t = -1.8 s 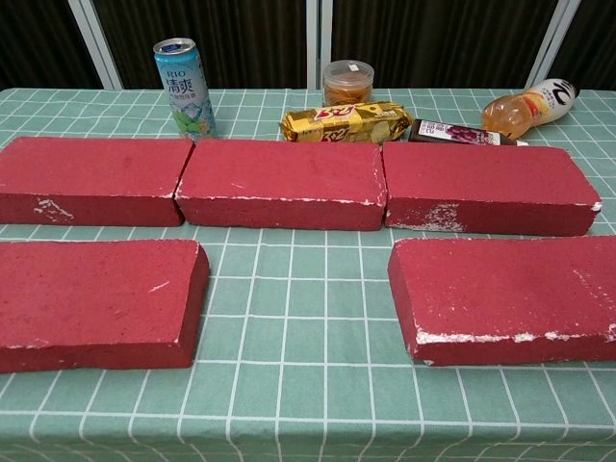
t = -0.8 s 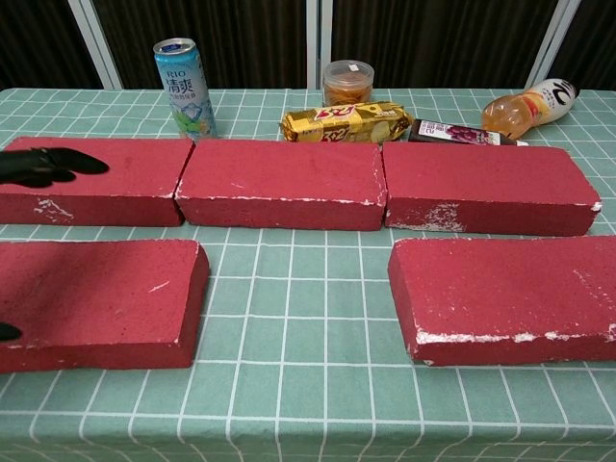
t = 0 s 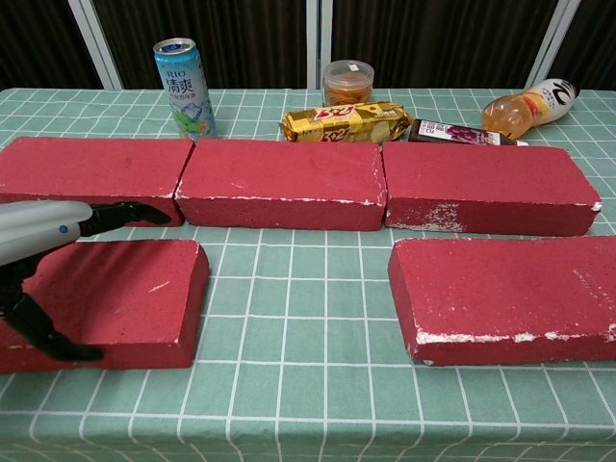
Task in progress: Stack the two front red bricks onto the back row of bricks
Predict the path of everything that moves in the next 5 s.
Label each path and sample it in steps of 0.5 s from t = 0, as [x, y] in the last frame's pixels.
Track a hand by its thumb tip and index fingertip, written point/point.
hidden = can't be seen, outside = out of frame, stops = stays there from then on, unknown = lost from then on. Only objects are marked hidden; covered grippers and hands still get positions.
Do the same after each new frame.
red brick: [65, 304] [66, 305] [52, 247] [58, 127] [125, 130] [152, 142] [156, 144] [160, 150] stops
left robot hand: [101, 354]/[170, 220] [106, 355]/[169, 222] [82, 297]/[147, 158] [88, 169]/[142, 38] [167, 163]/[217, 57] [198, 172]/[239, 70] [203, 173]/[245, 82] [205, 178]/[252, 96] [207, 182]/[255, 100] stops

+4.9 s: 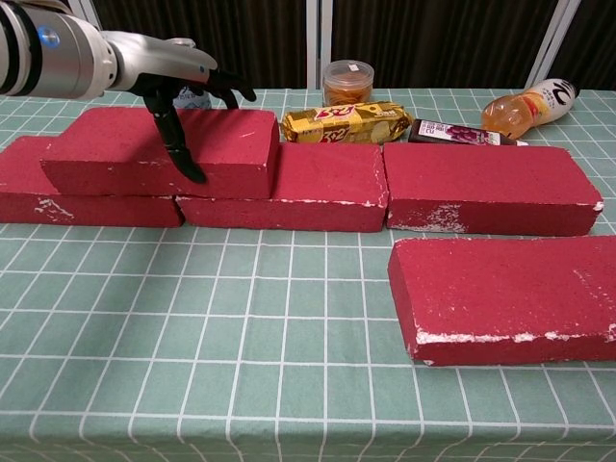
left robot hand: [204, 181]/[254, 99] [202, 184]/[255, 104] [196, 182]/[249, 101] [176, 180]/[232, 98] [121, 169]/[181, 80] [62, 152]/[122, 53] outside outside outside outside outside
right robot hand: outside outside outside outside outside outside outside [614, 320]/[536, 190] [611, 334]/[512, 205] [612, 345]/[508, 215] [589, 352]/[486, 228]

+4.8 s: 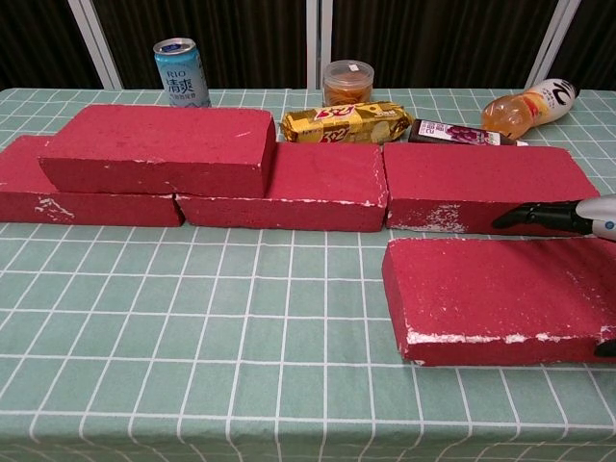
red brick with chipped white edge: [522, 301] [522, 301] [516, 295] [515, 263] [508, 139] [453, 118] [412, 134] [392, 143] [384, 150] [376, 153] [374, 155]
right robot hand: [596, 350]/[493, 224] [578, 355]/[476, 235] [567, 348]/[472, 227] [576, 320]/[476, 189] [549, 187]/[469, 72] [483, 155]/[415, 59] [437, 169]/[378, 75] [415, 177]/[360, 90] [407, 183]/[354, 99] [399, 185]/[349, 102] [397, 188]/[347, 105]

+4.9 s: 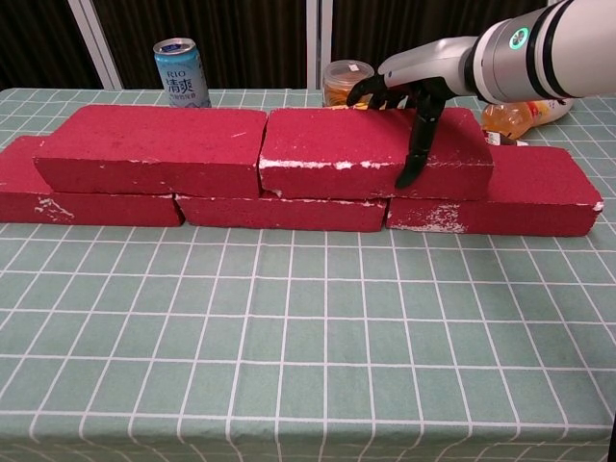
right robot hand: [398, 187]/[347, 104] [397, 194]/[346, 111] [388, 174]/[336, 85] [469, 105]/[452, 0] [498, 130]/[471, 32] [506, 145]/[474, 53] [489, 143]/[458, 55] [482, 141]/[450, 54] [480, 140]/[446, 52] [478, 137]/[442, 51] [476, 139]/[440, 53]

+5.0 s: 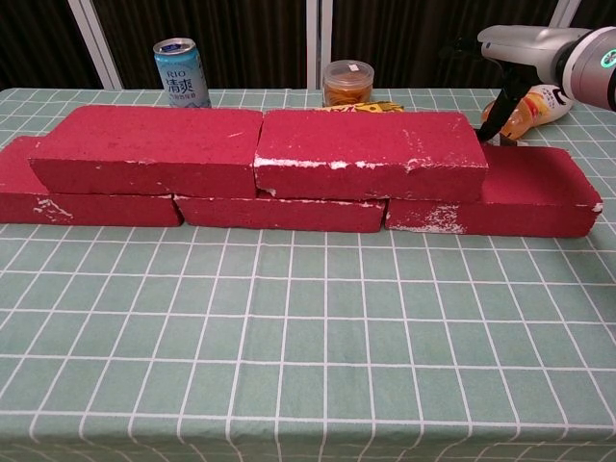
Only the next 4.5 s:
right robot hand: [476, 139]/[440, 53] [476, 139]/[440, 53] [475, 133]/[454, 38] [574, 160]/[544, 40] [569, 190]/[534, 62] [503, 198]/[471, 74] [471, 193]/[442, 71] [468, 187]/[440, 64] outside outside

